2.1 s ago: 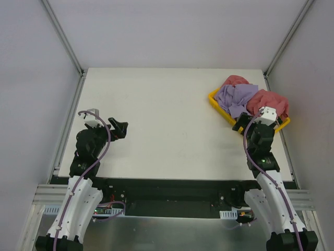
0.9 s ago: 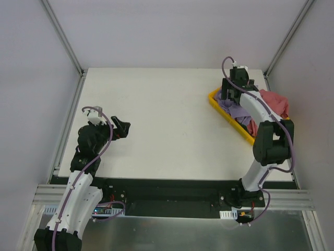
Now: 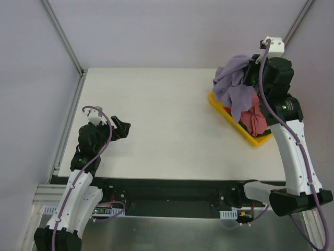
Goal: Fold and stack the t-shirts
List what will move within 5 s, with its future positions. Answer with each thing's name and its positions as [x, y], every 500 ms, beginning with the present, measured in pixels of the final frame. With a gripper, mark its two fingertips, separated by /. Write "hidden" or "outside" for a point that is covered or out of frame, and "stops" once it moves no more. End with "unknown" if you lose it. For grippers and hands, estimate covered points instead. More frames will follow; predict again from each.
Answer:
purple t-shirt: [234, 85] [180, 96] [180, 116] [190, 121] [190, 121] [190, 121] [190, 121] stops
robot's left gripper: [113, 125]/[129, 123] [113, 126]/[128, 122] [109, 131]/[123, 123] [121, 141]/[134, 133] [139, 140]/[145, 137] [142, 136]/[147, 134] [144, 133]/[144, 133] [137, 134]/[137, 134] [136, 136]/[136, 136] [134, 137]/[135, 136] [132, 132]/[132, 132]
robot's right gripper: [246, 67]/[247, 67] [193, 65]/[193, 65] [193, 97]/[203, 98] [208, 114]/[227, 116] [212, 130]/[229, 131] [209, 130]/[227, 131] [198, 138]/[216, 135] [194, 143]/[211, 138] [192, 152]/[204, 147] [193, 153]/[199, 151] [201, 145]/[201, 145]

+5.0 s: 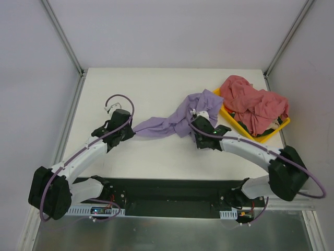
purple t-shirt: [187, 120] [175, 118] [166, 101] [164, 81] [163, 70] [162, 107] [166, 117] [167, 119] [168, 121] [169, 123] [168, 128]
robot's left gripper: [131, 132]/[131, 132] [108, 99]/[108, 99] [64, 77]/[64, 76] [61, 33]/[62, 33] [46, 2]/[47, 2] [85, 111]/[85, 111] [97, 150]/[97, 149] [90, 146]/[103, 130] [135, 134]/[150, 127] [135, 130]/[150, 123] [132, 134]/[147, 128]
robot's right gripper: [202, 143]/[202, 143] [235, 101]/[235, 101] [271, 76]/[271, 76] [253, 39]/[253, 39] [257, 4]/[257, 4] [231, 100]/[231, 100] [234, 137]/[234, 137] [225, 129]/[245, 132] [173, 161]/[187, 154] [176, 164]/[190, 160] [191, 168]/[207, 166]

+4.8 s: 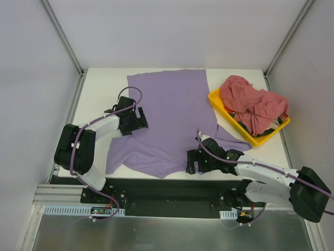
purple t-shirt: [171, 127] [161, 129] [152, 132] [148, 132] [145, 131] [145, 131] [155, 125] [152, 127] [152, 128] [153, 130] [158, 131]
robot's left gripper: [132, 132]/[148, 126] [124, 150]/[139, 141] [123, 158]/[137, 148] [129, 160]/[145, 152] [116, 122]/[133, 113] [116, 123]/[131, 116] [112, 136]/[126, 126] [117, 144]/[133, 135] [109, 143]/[124, 133] [113, 145]/[128, 135] [115, 131]/[131, 121]
robot's right gripper: [187, 170]/[202, 167] [195, 153]/[211, 155] [174, 132]/[190, 133] [157, 116]/[172, 114] [160, 153]/[176, 148] [152, 161]/[167, 157] [185, 125]/[200, 127] [190, 119]/[206, 118] [179, 141]/[194, 140] [192, 147]/[208, 148] [193, 130]/[210, 130]

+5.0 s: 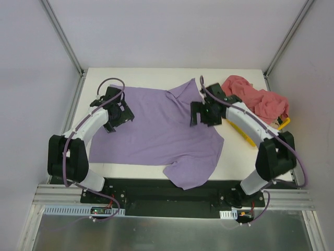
purple t-shirt: [158, 131] [158, 131] [158, 136] [158, 144] [158, 144] [158, 144] [158, 144] [158, 143] [158, 142] stops
robot's left gripper: [115, 129]/[131, 120] [121, 110]/[136, 102] [116, 132]/[132, 123] [110, 141]/[125, 132] [110, 137]/[126, 128] [111, 138]/[126, 130] [111, 138]/[126, 130] [111, 138]/[126, 130] [111, 137]/[126, 128] [112, 133]/[127, 124] [112, 126]/[127, 118]
robot's right gripper: [191, 126]/[208, 126] [176, 101]/[190, 99] [189, 122]/[204, 122] [191, 126]/[207, 127] [183, 115]/[194, 118] [183, 112]/[191, 115] [185, 112]/[185, 112] [185, 108]/[185, 108] [175, 86]/[189, 89] [189, 113]/[205, 114] [189, 114]/[203, 114]

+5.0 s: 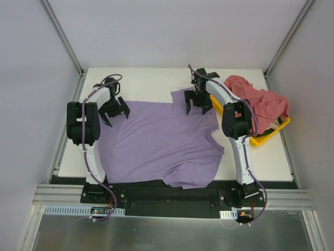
purple t-shirt: [158, 141] [157, 133] [155, 130] [155, 130] [155, 130] [157, 128] stops
robot's left gripper: [112, 125]/[127, 118] [111, 114]/[125, 106] [108, 110]/[122, 101] [101, 112]/[116, 103] [101, 148]/[116, 137] [103, 146]/[116, 134] [97, 141]/[110, 128] [96, 171]/[103, 154] [97, 172]/[102, 157] [99, 163]/[101, 158] [101, 153]/[101, 153]
robot's right gripper: [189, 114]/[203, 113] [188, 102]/[202, 100] [185, 88]/[198, 85] [188, 96]/[202, 93] [189, 130]/[204, 128] [191, 121]/[206, 120] [191, 113]/[207, 110] [206, 133]/[223, 133] [209, 129]/[226, 130] [206, 134]/[223, 134] [191, 165]/[205, 156]

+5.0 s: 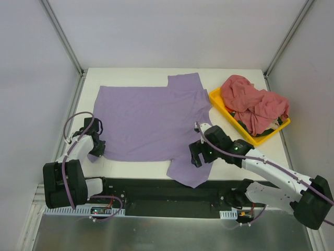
purple t-shirt: [158, 127] [158, 127] [158, 127] [159, 127] [160, 132] [157, 130] [158, 121] stops
robot's left gripper: [101, 154]/[101, 153] [101, 153]/[101, 153] [101, 153]/[101, 153] [102, 156]/[102, 155] [97, 162]/[97, 162] [96, 153]/[97, 153] [98, 141]/[98, 140] [100, 136]/[100, 136] [92, 127]/[103, 116] [96, 138]/[110, 125] [99, 146]/[112, 134]
robot's right gripper: [192, 162]/[206, 154] [183, 183]/[191, 172] [186, 180]/[191, 174] [189, 176]/[189, 176] [192, 184]/[192, 184] [194, 163]/[194, 163] [196, 140]/[196, 140] [199, 129]/[199, 129] [196, 116]/[205, 110] [188, 135]/[203, 127] [186, 134]/[201, 130]

